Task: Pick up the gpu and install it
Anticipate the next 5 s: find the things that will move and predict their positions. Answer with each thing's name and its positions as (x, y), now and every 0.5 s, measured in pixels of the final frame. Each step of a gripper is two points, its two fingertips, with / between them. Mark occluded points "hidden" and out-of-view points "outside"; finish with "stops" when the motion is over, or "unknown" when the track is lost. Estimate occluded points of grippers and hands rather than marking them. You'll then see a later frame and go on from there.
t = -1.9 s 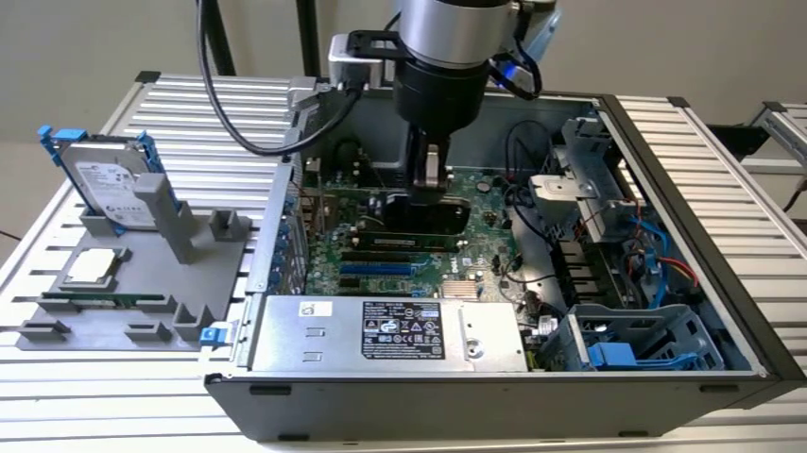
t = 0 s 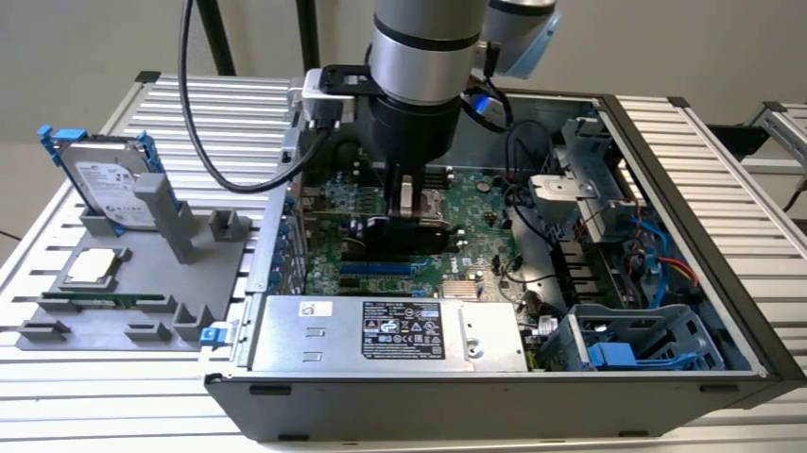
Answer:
black graphics card: (390, 235) (387, 240) (385, 243) (383, 247) stops
gripper: (396, 231)/(396, 231) (394, 236)/(394, 236) (394, 241)/(394, 241) (393, 245)/(393, 245) stops

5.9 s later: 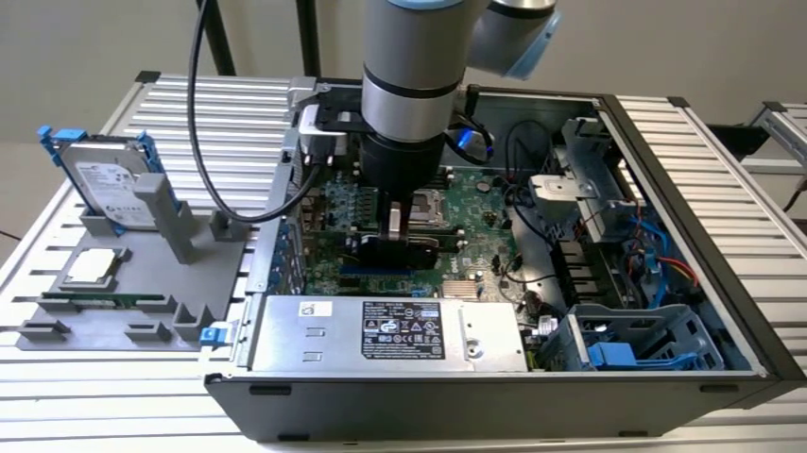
gripper: (388, 247)/(388, 247) (388, 247)/(388, 247) (386, 247)/(386, 247) (386, 249)/(386, 249) (386, 251)/(386, 251) (385, 254)/(385, 254) (385, 254)/(385, 254) (385, 256)/(385, 256) (385, 257)/(385, 257) (385, 257)/(385, 257) (387, 223)/(385, 281)

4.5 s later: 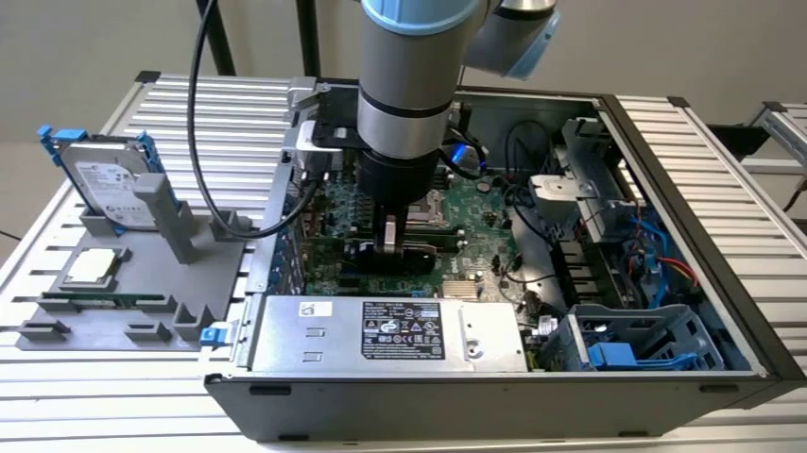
gripper: (385, 257)/(385, 257) (387, 223)/(385, 281) (388, 212)/(386, 271) (389, 200)/(387, 260) (389, 195)/(388, 248) (388, 220)/(388, 220) (389, 213)/(389, 213) (389, 206)/(389, 206) (390, 198)/(390, 198) (391, 190)/(391, 190) (391, 182)/(391, 182)

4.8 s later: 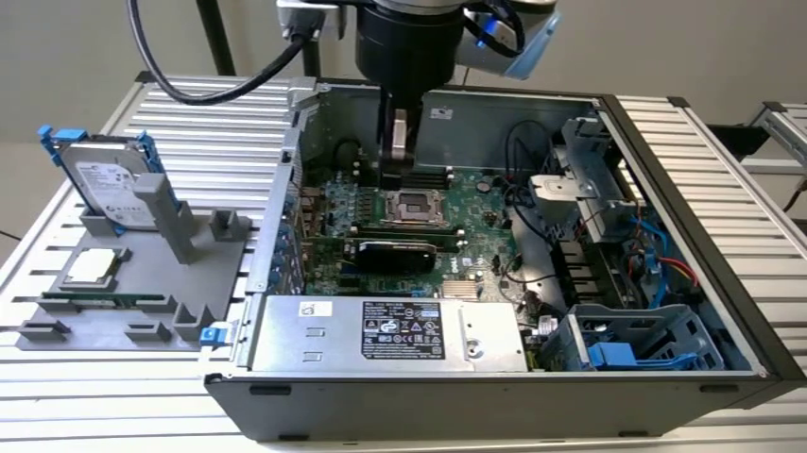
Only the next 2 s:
gripper: (391, 186)/(391, 186) (392, 177)/(392, 177) (392, 169)/(392, 169) stops

